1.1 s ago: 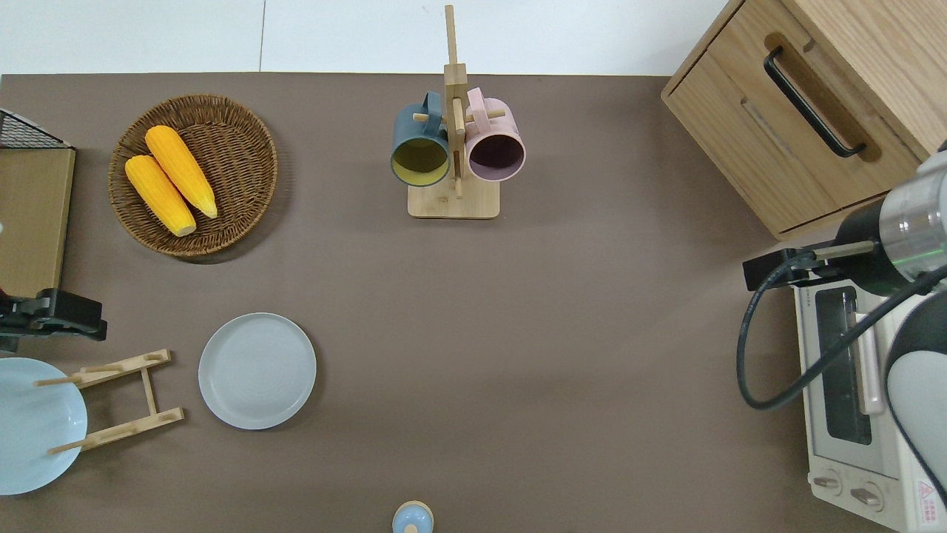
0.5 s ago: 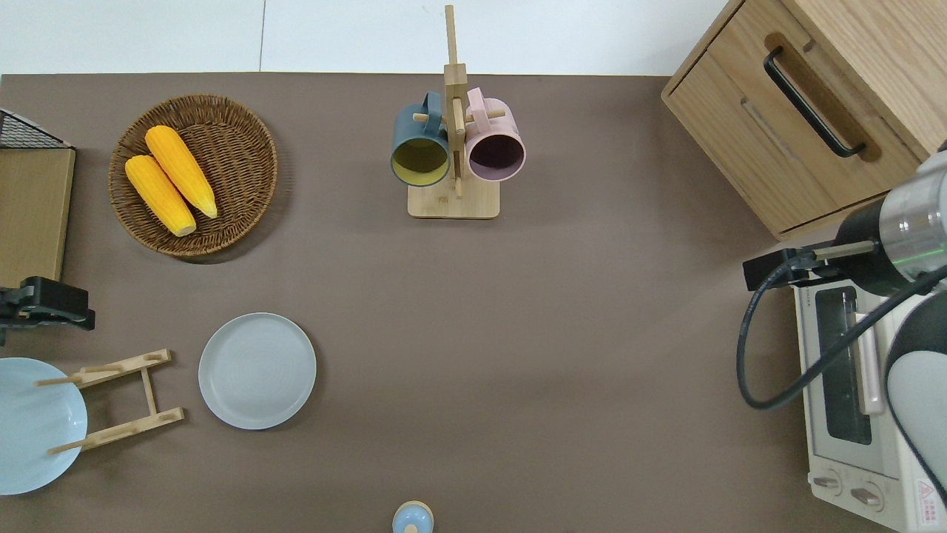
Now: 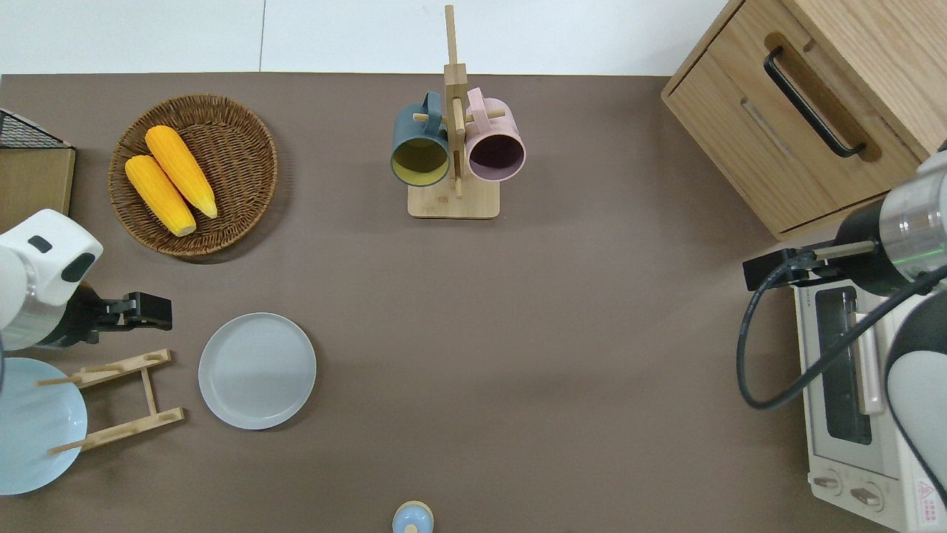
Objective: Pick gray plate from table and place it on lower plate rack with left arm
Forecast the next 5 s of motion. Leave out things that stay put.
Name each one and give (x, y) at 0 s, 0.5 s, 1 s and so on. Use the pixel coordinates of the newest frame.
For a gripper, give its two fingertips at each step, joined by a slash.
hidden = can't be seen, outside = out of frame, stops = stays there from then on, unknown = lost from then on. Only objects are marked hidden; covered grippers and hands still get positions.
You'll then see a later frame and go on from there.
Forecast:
gray plate: (257, 370) (257, 370) (257, 370) (258, 370) (264, 370) (274, 366) (274, 363) (256, 363) (218, 365) (179, 368) (111, 381)
robot's left gripper: (165, 323)/(96, 336) (208, 342)/(147, 354) (238, 363)/(183, 377) (247, 366)/(194, 381) (241, 372)/(208, 381) (227, 376)/(224, 377) (226, 376)/(225, 376) (224, 374)/(223, 374) (177, 367)/(176, 367) (108, 378)/(107, 379) (37, 388)/(36, 388)

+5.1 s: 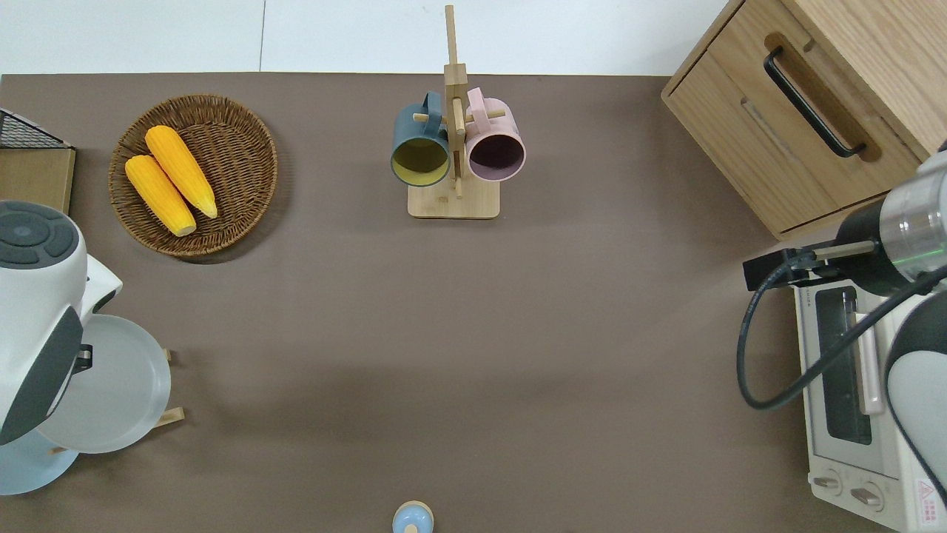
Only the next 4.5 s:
gray plate: (101, 383) (64, 389) (64, 389) (89, 394) (107, 397) stops
robot's left gripper: (28, 387)/(27, 387) outside (7, 398)/(6, 398) (46, 400)/(45, 400) (60, 401)/(50, 403) (111, 388)/(39, 401) (169, 335)/(93, 361) (147, 320)/(67, 347) (106, 335)/(23, 345) (123, 331)/(42, 342)

